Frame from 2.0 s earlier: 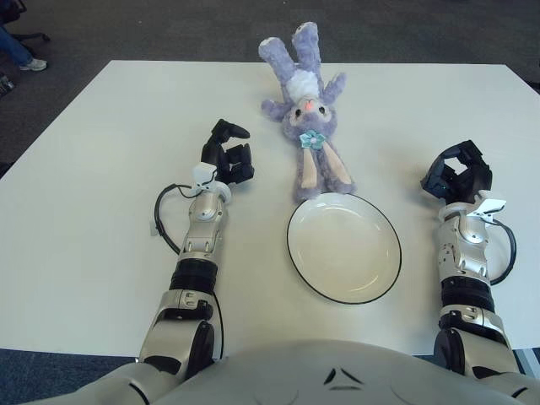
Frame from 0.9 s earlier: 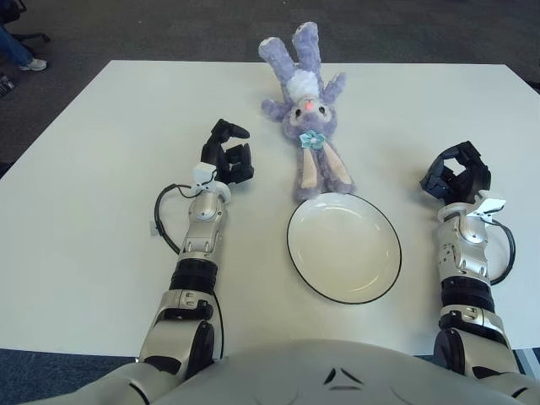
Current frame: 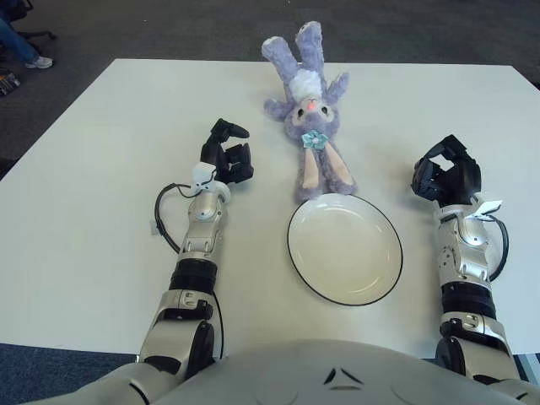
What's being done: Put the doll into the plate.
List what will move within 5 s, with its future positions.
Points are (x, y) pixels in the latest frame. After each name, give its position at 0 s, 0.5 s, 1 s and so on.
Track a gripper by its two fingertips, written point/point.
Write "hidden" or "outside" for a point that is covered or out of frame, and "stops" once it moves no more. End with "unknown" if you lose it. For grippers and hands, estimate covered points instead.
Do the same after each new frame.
white plate with dark rim: (345, 250) (345, 250) (345, 250) (345, 250) (345, 250) (345, 250) (340, 252) (325, 260) stops
right gripper: (424, 159)/(421, 160) (396, 172)/(390, 178) (389, 179)/(385, 179) (382, 185)/(380, 180) (374, 191)/(376, 182) (372, 189)/(368, 172) (373, 189)/(360, 166) (382, 182)/(350, 165) (395, 175)/(359, 160) (411, 167)/(371, 154) (418, 164)/(375, 152)

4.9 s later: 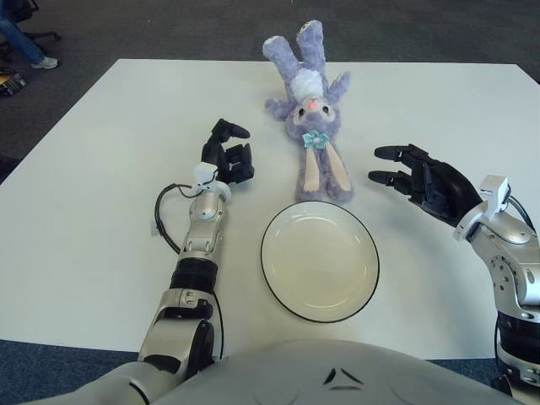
right gripper: (416, 165)/(375, 152) (425, 161)/(379, 150) (426, 161)/(379, 150) (426, 160)/(380, 150) (419, 161)/(375, 149) (389, 159)/(368, 140) (366, 149)/(366, 121) (353, 143)/(361, 112) (345, 138)/(357, 105) (337, 133)/(351, 100) (329, 124)/(345, 92)

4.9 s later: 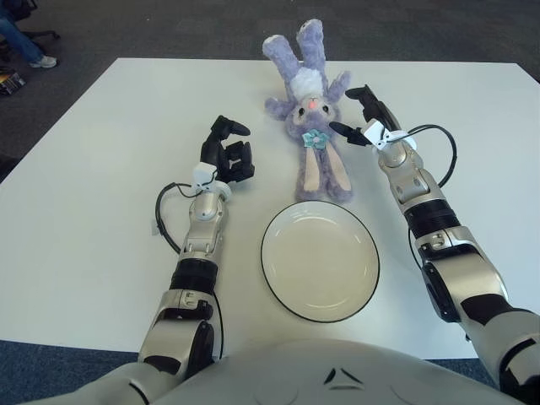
right gripper: (330, 124)/(346, 93) (325, 122)/(343, 88) (320, 121)/(340, 84) (317, 124)/(336, 85) (315, 127)/(332, 86) (314, 130)/(328, 88) (315, 132)/(326, 95) (318, 135)/(329, 104) (323, 138)/(332, 109) (328, 140)/(335, 118) (330, 148)/(335, 133)

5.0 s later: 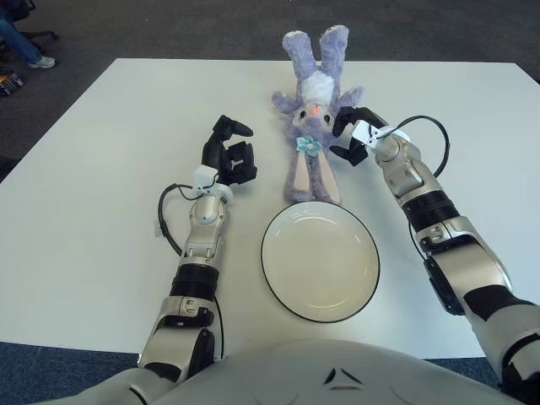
right gripper: (330, 148)/(335, 133) (330, 150)/(333, 138) (332, 150)/(333, 140) (335, 149)/(333, 142) (349, 144)/(348, 139) (362, 142)/(362, 138) (351, 154)/(351, 136) (342, 154)/(352, 110) (327, 145)/(345, 93) (315, 138)/(334, 82) (309, 134)/(327, 81)

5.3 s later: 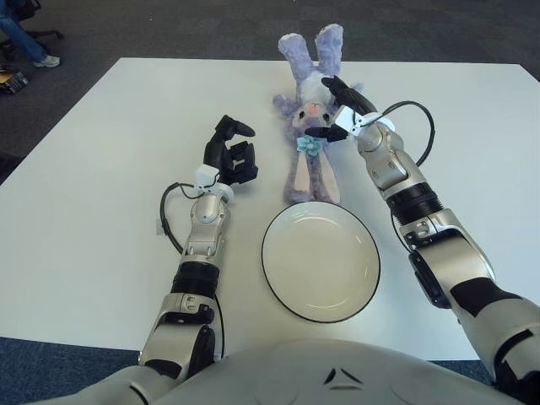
right gripper: (305, 132)/(322, 80) (305, 135)/(321, 88) (306, 138)/(320, 93) (309, 140)/(319, 97) (312, 138)/(321, 101) (317, 135)/(326, 106) (322, 135)/(329, 112) (334, 141)/(341, 123) (355, 149)/(362, 135) (389, 160)/(398, 147) (383, 166)/(390, 150)

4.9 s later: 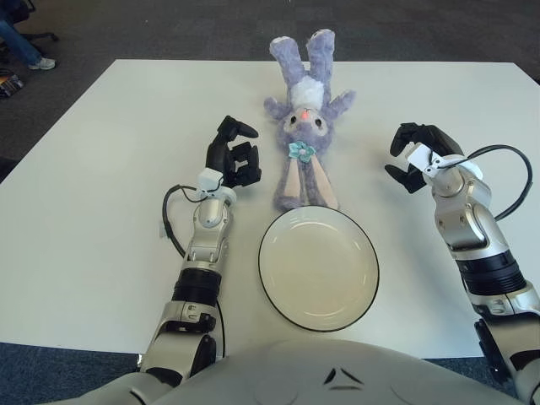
left gripper: (256, 147)/(257, 136) (256, 147)/(258, 136) (256, 146)/(258, 135) (256, 146)/(259, 135) (258, 146)/(261, 133) (259, 145)/(261, 132) (267, 151)/(268, 132) stops
right gripper: (386, 167)/(393, 154) (371, 161)/(378, 137) (357, 155)/(363, 121) (343, 149)/(348, 105) (342, 142)/(347, 95) (341, 142)/(346, 94) (342, 142)/(349, 94) (342, 138)/(350, 97) (340, 132)/(348, 107) (340, 130)/(348, 112) (340, 131)/(349, 113)

